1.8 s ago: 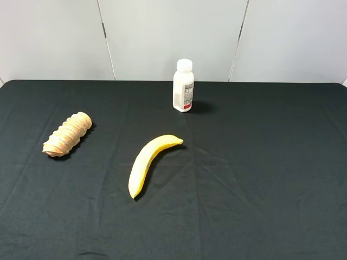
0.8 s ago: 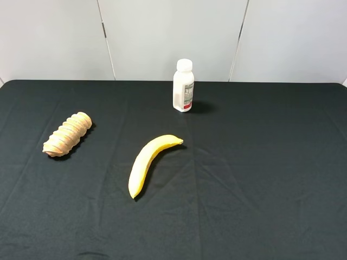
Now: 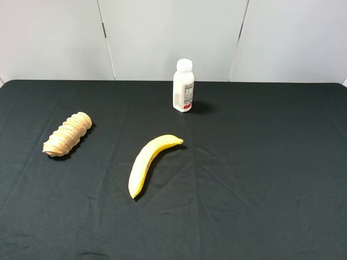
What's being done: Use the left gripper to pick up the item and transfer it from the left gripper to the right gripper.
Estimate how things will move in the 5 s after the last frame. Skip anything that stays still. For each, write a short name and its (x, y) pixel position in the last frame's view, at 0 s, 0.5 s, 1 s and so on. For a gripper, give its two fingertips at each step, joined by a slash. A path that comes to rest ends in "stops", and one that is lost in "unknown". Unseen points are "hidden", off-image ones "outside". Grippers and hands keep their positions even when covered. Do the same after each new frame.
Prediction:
ridged spiral bread roll: (67, 134) (67, 134) (67, 134) (67, 134) (67, 134) (68, 134) (69, 135) (66, 133) (54, 121) (42, 110) (62, 109)
left gripper: outside outside (38, 136)/(20, 117) (53, 142)/(33, 122) (67, 147)/(47, 127) (77, 151)/(59, 132) (71, 148)/(61, 134) (66, 145)/(58, 135) (53, 136)/(45, 125) (40, 127)/(32, 116) (56, 128)/(48, 116)

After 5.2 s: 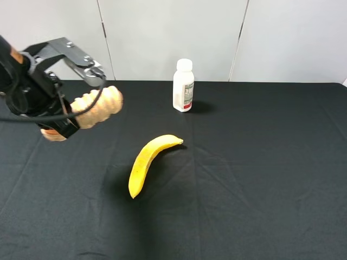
ridged spiral bread roll: (83, 113) (130, 120) (156, 117) (183, 115) (209, 112) (227, 111) (230, 103) (230, 101) (230, 102) (224, 102) (222, 103)
left gripper: (74, 132)/(66, 120) (111, 135)/(105, 121) (137, 131)/(131, 117) (163, 127)/(157, 114) (189, 123)/(183, 110) (208, 124)/(203, 110) (213, 116)/(208, 104) (214, 117)/(207, 103) (221, 124)/(201, 99) (203, 132)/(179, 111) (150, 116)/(131, 95)
right gripper: outside outside outside outside (222, 90)/(247, 108) (223, 93)/(247, 109) (229, 98)/(242, 105) (234, 100)/(240, 102) stops

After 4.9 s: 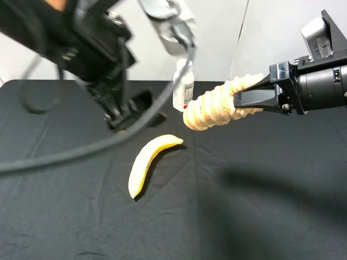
ridged spiral bread roll: (222, 103) (222, 104) (224, 109) (225, 114) (226, 114) (227, 114) (228, 115) (230, 117) (232, 117) (235, 121) (239, 128)
left gripper: (164, 118)/(145, 96) (80, 106)/(57, 88) outside outside outside outside outside outside outside outside outside
right gripper: (234, 100)/(240, 102) (234, 102)/(240, 103) (235, 106)/(241, 108) (236, 111)/(242, 112) (237, 110)/(243, 111) (238, 110)/(243, 112) (238, 112)/(244, 113) (240, 113)/(245, 114) (241, 113)/(246, 114) (243, 115)/(249, 116) (244, 121)/(254, 120)

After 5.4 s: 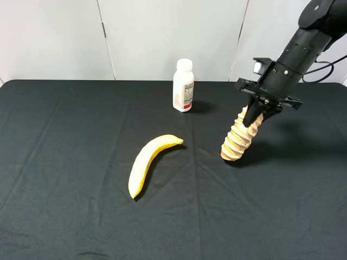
ridged spiral bread roll: (242, 133) (248, 135) (251, 136) (252, 135) stops
right gripper: (246, 125)/(257, 123) (235, 125)/(266, 129) (239, 106)/(279, 113) (254, 73)/(297, 81) (269, 40)/(315, 49) outside outside outside outside outside outside

